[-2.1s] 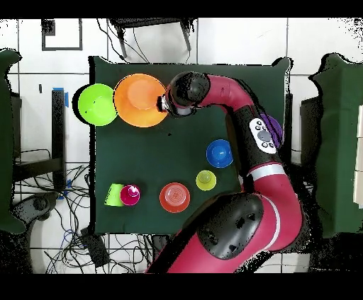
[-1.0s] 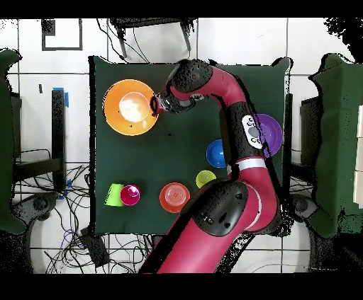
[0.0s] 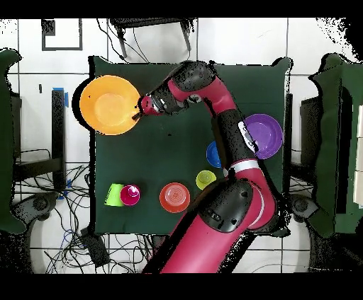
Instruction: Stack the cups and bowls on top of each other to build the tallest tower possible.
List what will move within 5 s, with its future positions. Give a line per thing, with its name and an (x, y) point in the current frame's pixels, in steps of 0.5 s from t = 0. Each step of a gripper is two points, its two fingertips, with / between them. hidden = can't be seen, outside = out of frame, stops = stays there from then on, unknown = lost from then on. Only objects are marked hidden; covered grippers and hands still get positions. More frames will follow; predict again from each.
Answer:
large orange bowl: (111, 105) (99, 111) (93, 125) (98, 139) (112, 153) (117, 154) (108, 148) (97, 122) (93, 105) (99, 106) (110, 109)
robot gripper: (133, 118)/(135, 121) (122, 126)/(125, 128) (117, 141)/(119, 144) (120, 155)/(123, 158) (128, 165)/(131, 168) (131, 165)/(134, 169) (122, 160)/(124, 164) (114, 138)/(115, 144) (114, 126)/(114, 131) (123, 128)/(122, 133) (135, 132)/(133, 136)

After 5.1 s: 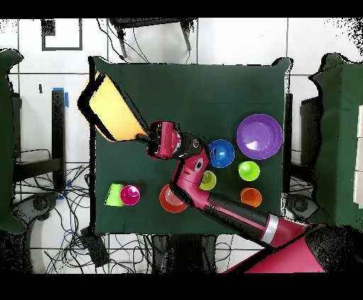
large orange bowl: (113, 109) (116, 112) (117, 112) (119, 112) (133, 115) (147, 113) (144, 76) (131, 80) (127, 87) stops
robot gripper: (137, 133)/(136, 136) (138, 135)/(137, 139) (139, 135)/(137, 138) (141, 135)/(139, 139) (143, 128)/(138, 147) (142, 127)/(139, 149) (141, 130)/(140, 152) (135, 133)/(135, 155) (109, 139)/(110, 159) (104, 130)/(106, 146) (108, 119)/(113, 133)

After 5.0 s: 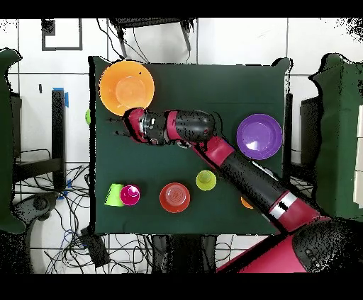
large orange bowl: (126, 88) (126, 88) (126, 88) (126, 88) (126, 88) (126, 88) (126, 88) (126, 88) (129, 89) (129, 89) (135, 91)
robot gripper: (108, 119)/(113, 133) (106, 118)/(116, 130) (106, 113)/(117, 123) (102, 106)/(115, 115) (106, 97)/(118, 106) (116, 93)/(127, 103) (126, 94)/(137, 104) (133, 97)/(143, 107) (139, 103)/(147, 113) (141, 106)/(145, 110) (146, 108)/(149, 112)

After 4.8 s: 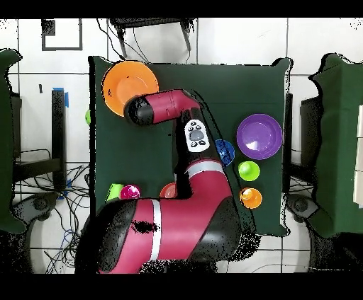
large orange bowl: (130, 89) (141, 94) (151, 96) (154, 97) stops
robot gripper: (142, 106)/(145, 110) (152, 112)/(155, 115) (162, 113)/(165, 116) (165, 114)/(168, 117) (163, 112)/(171, 120) (159, 110)/(168, 121) (138, 106)/(148, 118) (112, 108)/(123, 119) (92, 114)/(103, 124) (91, 113)/(103, 122) (97, 108)/(108, 117)

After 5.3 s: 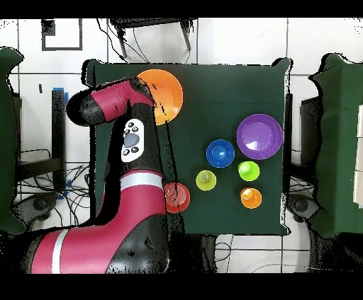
robot gripper: (100, 105)/(112, 114) (103, 108)/(115, 116) (106, 111)/(118, 119) (108, 111)/(119, 119) (112, 106)/(122, 114) (113, 105)/(123, 114) (112, 107)/(123, 115) (113, 107)/(123, 115) (113, 106)/(123, 115) (114, 104)/(124, 113) (116, 102)/(126, 110)

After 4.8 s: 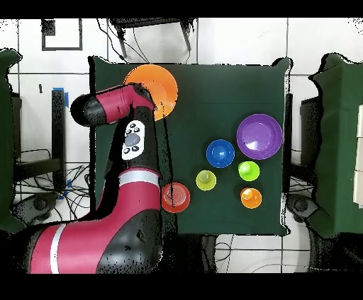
large orange bowl: (150, 92) (150, 92) (148, 92) (151, 93) (135, 106) (99, 131) (81, 155) (80, 172) (84, 171) (96, 162) (107, 153)
robot gripper: (115, 102)/(125, 111) (117, 101)/(128, 108) (121, 98)/(126, 102) (126, 89)/(130, 91) (113, 93)/(117, 95) (88, 112)/(92, 114) (78, 140)/(82, 143) (80, 161)/(83, 163) (86, 162)/(90, 163) (98, 153)/(102, 154) (109, 143)/(112, 145)

